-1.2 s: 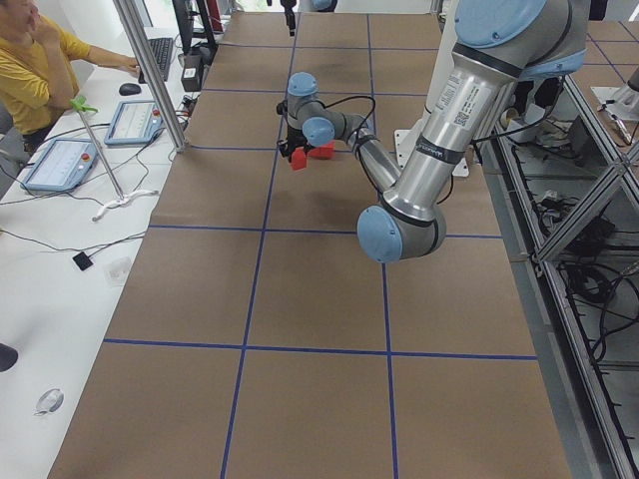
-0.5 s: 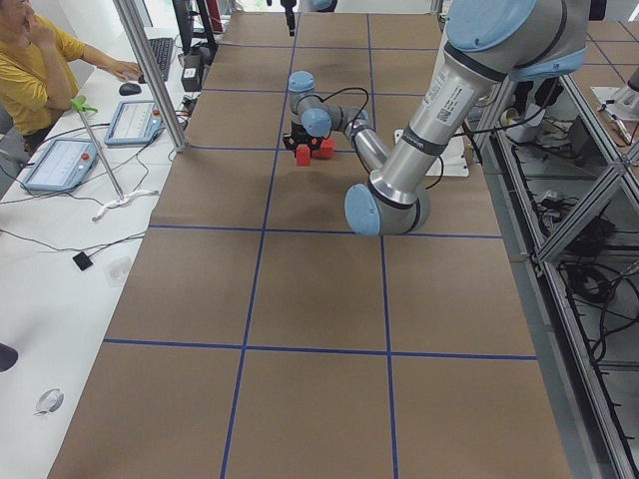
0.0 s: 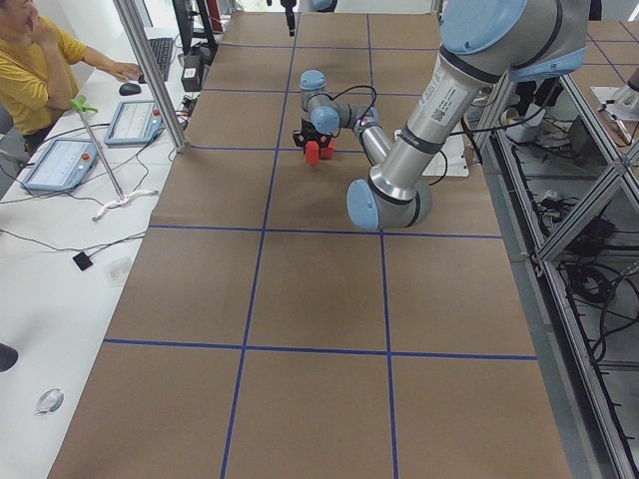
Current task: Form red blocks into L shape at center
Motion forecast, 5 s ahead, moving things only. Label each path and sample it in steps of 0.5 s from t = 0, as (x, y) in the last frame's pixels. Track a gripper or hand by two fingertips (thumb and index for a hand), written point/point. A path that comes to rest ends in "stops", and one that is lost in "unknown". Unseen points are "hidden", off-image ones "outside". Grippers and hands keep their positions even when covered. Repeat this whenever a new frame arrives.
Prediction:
human hand on the left: (31, 32)/(37, 17) (31, 32)/(37, 17) (31, 32)/(37, 16) (31, 32)/(37, 16) (31, 32)/(37, 16) (31, 32)/(37, 16) (63, 50)/(70, 37) (99, 70)/(108, 61) (128, 86)/(138, 81) (131, 85)/(141, 87) (131, 85)/(141, 88)
robot's left gripper: (305, 154)/(319, 154) (306, 152)/(319, 153) (308, 152)/(321, 153) (309, 153)/(322, 154) (310, 153)/(323, 154) (309, 153)/(322, 154) (309, 153)/(321, 154) (303, 149)/(322, 152) (299, 143)/(321, 147) (293, 136)/(314, 141) (286, 130)/(309, 134)

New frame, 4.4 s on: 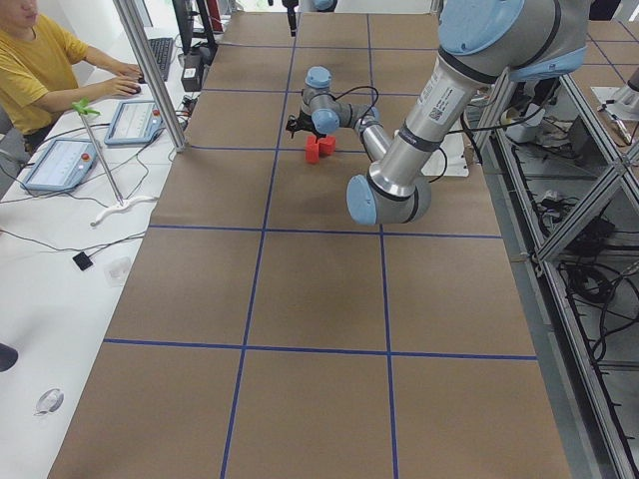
robot's left gripper: (293, 137)/(315, 142) (288, 130)/(310, 135) (272, 133)/(293, 132) (258, 143)/(278, 137) (235, 169)/(256, 157) (234, 232)/(251, 210) (254, 301)/(266, 273) (278, 350)/(284, 315) stops
robot's right gripper: (294, 36)/(292, 25) (294, 36)/(292, 26) (296, 36)/(294, 26) (296, 36)/(295, 26) (298, 36)/(296, 26) (298, 36)/(297, 26) (301, 37)/(299, 26) (306, 37)/(304, 26) (307, 33)/(306, 23) (312, 16)/(314, 6) (320, 9)/outside

